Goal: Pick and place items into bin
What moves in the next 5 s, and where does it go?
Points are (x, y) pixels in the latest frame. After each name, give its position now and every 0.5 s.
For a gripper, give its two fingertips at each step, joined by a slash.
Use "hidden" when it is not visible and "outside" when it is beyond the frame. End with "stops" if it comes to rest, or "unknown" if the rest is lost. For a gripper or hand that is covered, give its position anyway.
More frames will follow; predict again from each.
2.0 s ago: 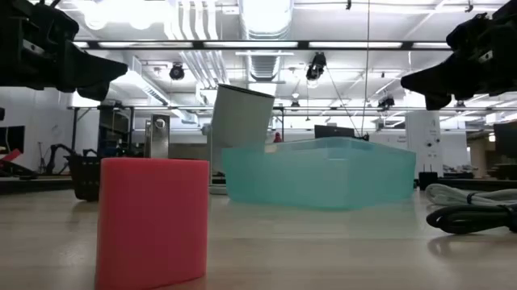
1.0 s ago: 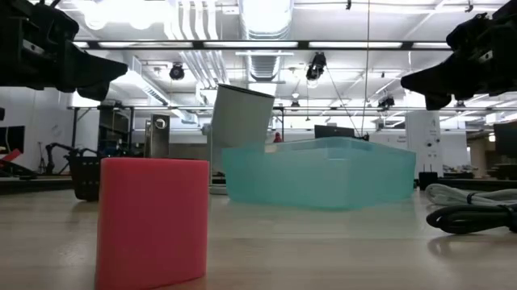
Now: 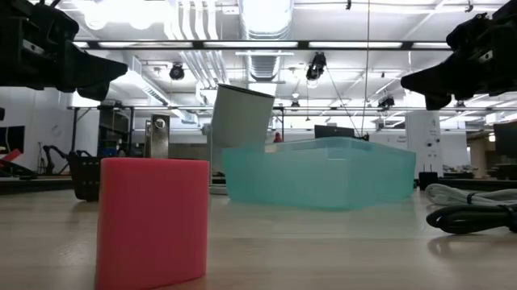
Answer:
robot's left gripper: (123, 70)/(123, 70) (123, 70)/(123, 70) (123, 70)/(123, 70) (123, 70)/(123, 70) (123, 70)/(123, 70) (125, 64)/(125, 64) (131, 40)/(126, 32) (136, 24)/(129, 13) (144, 43)/(139, 35) stops
robot's right gripper: (400, 82)/(399, 83) (400, 82)/(399, 83) (400, 82)/(399, 83) (400, 82)/(399, 83) (400, 78)/(399, 79) (398, 44)/(397, 45) (389, 46)/(386, 53) (372, 25)/(370, 34) (358, 29)/(359, 42) (390, 62)/(394, 80) (401, 88)/(412, 106)

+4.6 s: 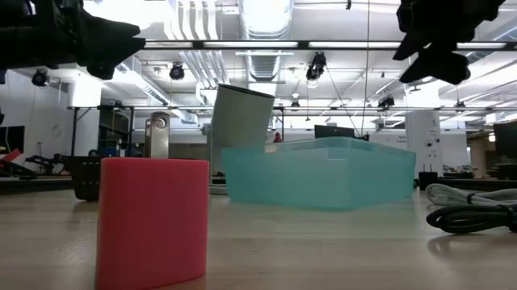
robot's right gripper: (396, 64)/(401, 83) (401, 102)/(413, 117) (403, 144)/(420, 153) (430, 165)/(450, 175) (433, 181)/(454, 188) (432, 192)/(452, 198) (434, 197)/(453, 201) (439, 198)/(457, 202) (446, 200)/(464, 205) (452, 202)/(459, 204) (456, 202)/(458, 203)

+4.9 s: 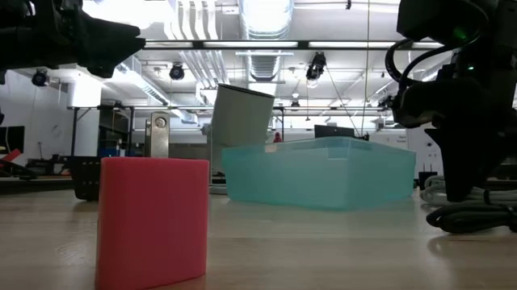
white coiled cable: (482, 194) (475, 182) (457, 156) (447, 124) (434, 102) (405, 101) (383, 101) (375, 101) (367, 100) (361, 86) (361, 99)
robot's right gripper: (457, 203)/(458, 203) (448, 191)/(449, 191) (425, 164)/(426, 165) (414, 130)/(414, 131) (399, 106)/(399, 107) (379, 103)/(379, 104) (362, 102)/(362, 103) (362, 114)/(362, 114) (349, 104)/(350, 105) (342, 79)/(342, 80) (346, 96)/(347, 97)

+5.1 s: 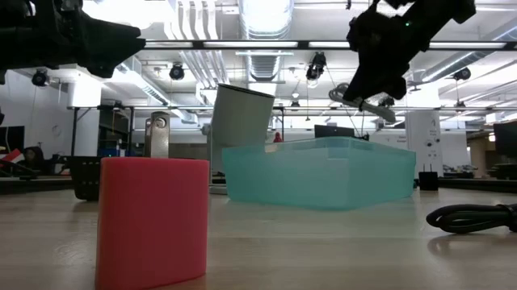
white coiled cable: (362, 103) (359, 114) (355, 125) (352, 136) (349, 153) (344, 169) (342, 181) (341, 188) stops
robot's right gripper: (346, 102)/(346, 103) (344, 115)/(345, 116) (343, 118)/(344, 118) (337, 135)/(338, 135) (336, 149)/(337, 150) (331, 164)/(332, 164) (329, 161)/(333, 162) (328, 151)/(332, 154) (330, 92)/(331, 95) (376, 51)/(371, 59) (449, 83)/(422, 106)

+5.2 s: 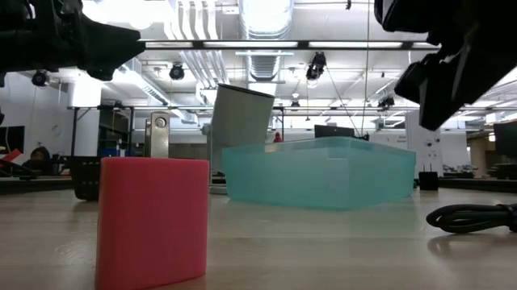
black coiled cable: (494, 218) (494, 218) (494, 218) (494, 218) (492, 217) (491, 217) (490, 217) (467, 177) (420, 118) (377, 114) (334, 109)
robot's right gripper: (453, 107)/(426, 129) (488, 130)/(448, 149) outside/(494, 205) outside/(506, 211) outside outside outside (515, 178)/(504, 181) (457, 125)/(448, 129) (390, 107)/(387, 110) (352, 116)/(352, 117)

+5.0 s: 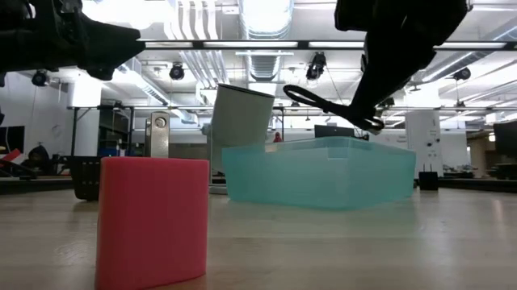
black coiled cable: (334, 109) (324, 115) (316, 122) (339, 139) (346, 151) (349, 158) (349, 159) (349, 161) (347, 166) (346, 176) (346, 180)
robot's right gripper: (352, 116)/(352, 117) (338, 122)/(339, 122) (328, 128)/(330, 128) (349, 143)/(351, 143) (353, 152)/(355, 151) (360, 156)/(361, 156) (360, 157)/(360, 157) (361, 159)/(362, 159) (361, 163)/(361, 163) (362, 169)/(363, 168) (361, 167)/(364, 166)

